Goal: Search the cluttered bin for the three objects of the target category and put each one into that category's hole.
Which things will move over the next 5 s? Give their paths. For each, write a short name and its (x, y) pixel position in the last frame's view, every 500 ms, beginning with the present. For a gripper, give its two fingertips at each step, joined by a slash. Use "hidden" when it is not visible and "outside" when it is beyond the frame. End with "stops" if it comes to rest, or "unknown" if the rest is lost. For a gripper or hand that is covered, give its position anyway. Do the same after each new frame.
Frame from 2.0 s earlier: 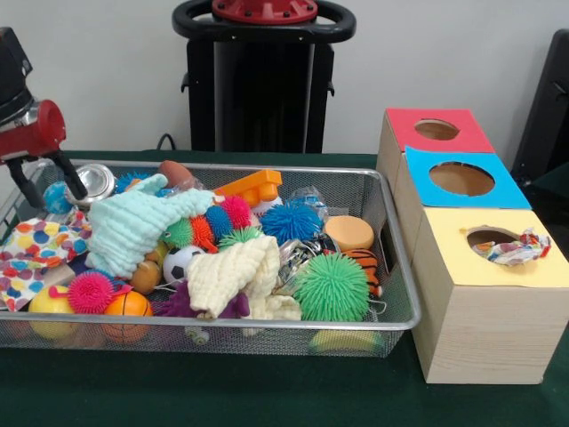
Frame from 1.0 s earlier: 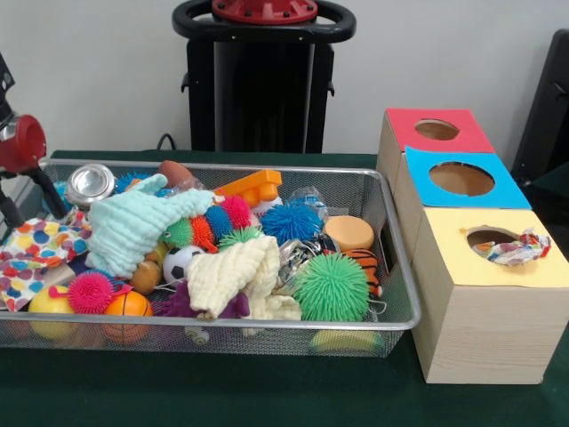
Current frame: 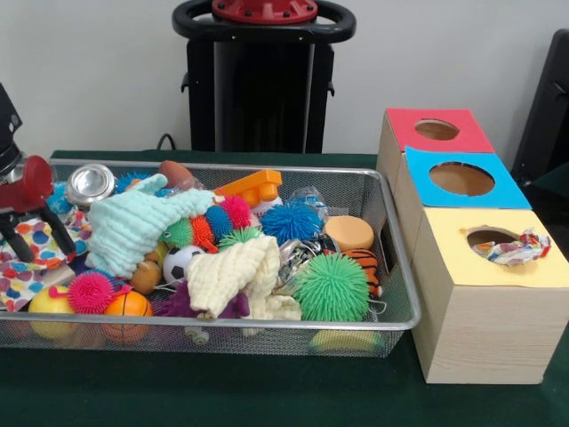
gripper: (65, 256)/(34, 264) (48, 281)/(16, 287) (13, 308)/(6, 309) (6, 306)/(6, 306) (19, 267)/(19, 267) (27, 226)/(27, 226) (57, 220)/(19, 228) (71, 239)/(33, 248) (62, 262)/(24, 270) (33, 285)/outside (36, 292)/outside

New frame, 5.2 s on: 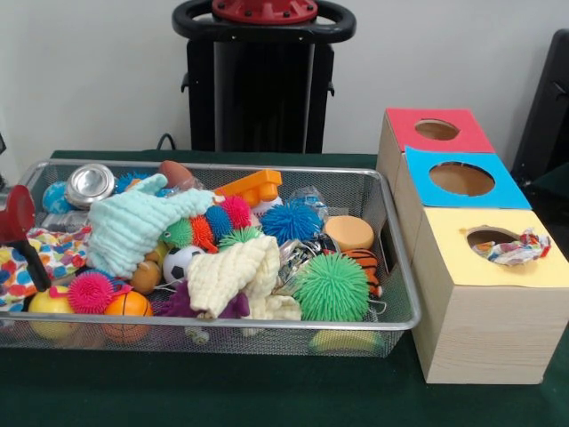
pink spiky toy: (91, 293) (91, 293) (92, 295) (95, 297) (97, 301) stops
gripper: (38, 293)/(1, 298) (52, 298)/(17, 304) (35, 309)/(22, 310) (25, 310)/(25, 310) (36, 294)/(36, 294) (47, 266)/(47, 266) (46, 252)/(46, 252) (54, 255)/(45, 257) (61, 269)/(23, 273) (42, 254)/(4, 257) (18, 214)/outside

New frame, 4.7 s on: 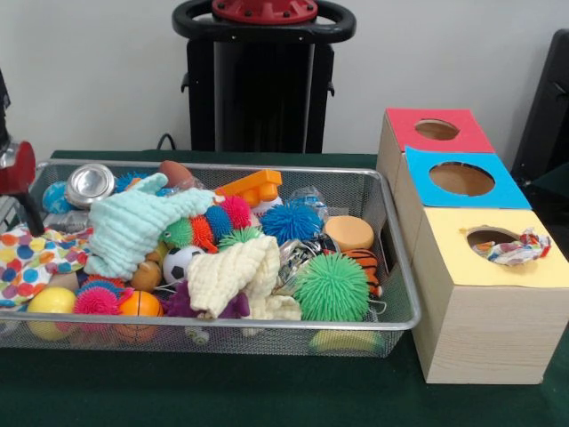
gripper: (31, 238)/outside (14, 205)/outside (18, 215)/outside (30, 228)/outside (31, 230)/outside (36, 247)/(13, 248) (29, 248)/(15, 249) (29, 248)/(15, 249) (28, 247)/(13, 247) (25, 243)/(10, 243) (24, 240)/(9, 240)

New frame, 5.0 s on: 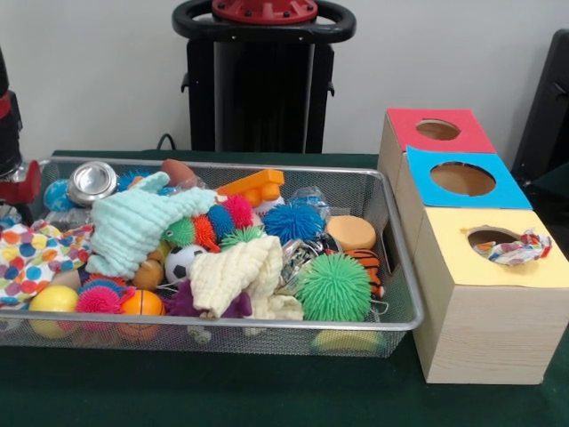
gripper: (24, 240)/(9, 240) (21, 227)/(5, 227) (13, 215)/outside (13, 213)/outside (41, 209)/(6, 209) (90, 199)/(51, 201) (94, 203)/(54, 206) (85, 240)/(46, 243) (93, 263)/(56, 267) (86, 276)/(49, 281) (64, 274)/(27, 277)

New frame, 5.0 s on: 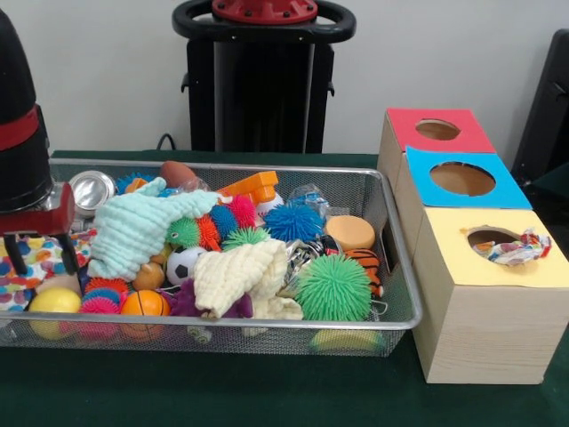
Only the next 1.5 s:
gripper: (64, 274)/(27, 277) (45, 250)/(6, 253) (40, 230)/outside (41, 230)/(1, 232)

